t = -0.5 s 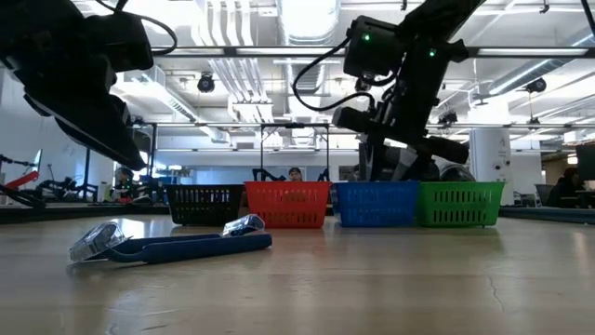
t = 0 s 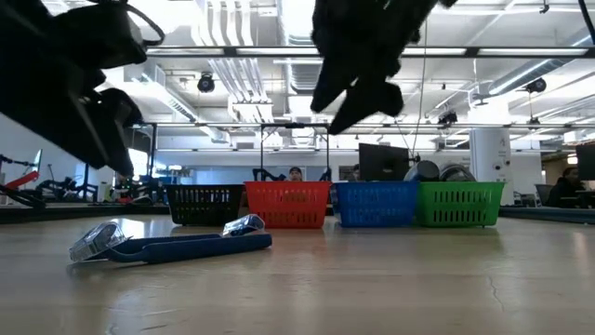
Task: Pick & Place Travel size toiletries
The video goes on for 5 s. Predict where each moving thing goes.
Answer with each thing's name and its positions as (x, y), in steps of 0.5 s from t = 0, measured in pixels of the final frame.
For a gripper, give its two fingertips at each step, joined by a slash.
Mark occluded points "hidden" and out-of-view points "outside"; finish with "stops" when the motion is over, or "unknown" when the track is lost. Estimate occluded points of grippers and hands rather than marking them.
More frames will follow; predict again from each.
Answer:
blue disposable razor: (170, 245) (170, 245) (170, 245) (170, 245) (174, 245) (239, 216) (362, 153) (379, 138) hidden hidden hidden
robot's left gripper: (131, 164)/(107, 157) (86, 183)/(56, 176) outside outside (1, 218)/outside (0, 218)/outside (19, 211)/outside (33, 205)/(4, 196) stops
robot's right gripper: (313, 113)/(331, 134) (243, 135)/(243, 150) (215, 213)/(203, 211) (225, 221)/(210, 217) (223, 257)/(207, 242) (240, 265)/(236, 262) (372, 141)/(371, 143) (379, 147)/(384, 148) (363, 188)/(372, 190) (315, 137)/(333, 149) (220, 159)/(223, 165)

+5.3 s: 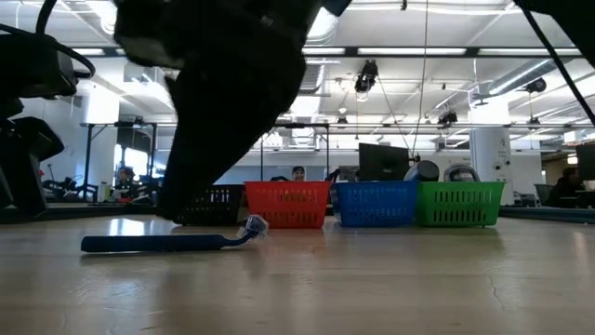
blue disposable razor: (177, 238) (229, 227) (315, 166) (356, 128) hidden hidden hidden hidden hidden hidden hidden
robot's left gripper: (34, 204)/outside (32, 205)/outside (33, 204)/outside (33, 205)/outside (33, 206)/outside (31, 204)/(13, 189) (96, 126)/(90, 92) (202, 41)/(192, 10) (178, 55)/(174, 32) (168, 87)/(162, 63) (165, 93)/(158, 69)
robot's right gripper: (171, 212)/(178, 208) (215, 262)/(214, 258) (304, 151)/(306, 151) (349, 140)/(353, 141) (361, 183)/(373, 185) (339, 136)/(361, 142) (355, 21)/(372, 47) outside/(406, 29) outside/(463, 28) (481, 46)/(457, 87) (480, 89)/(459, 127)

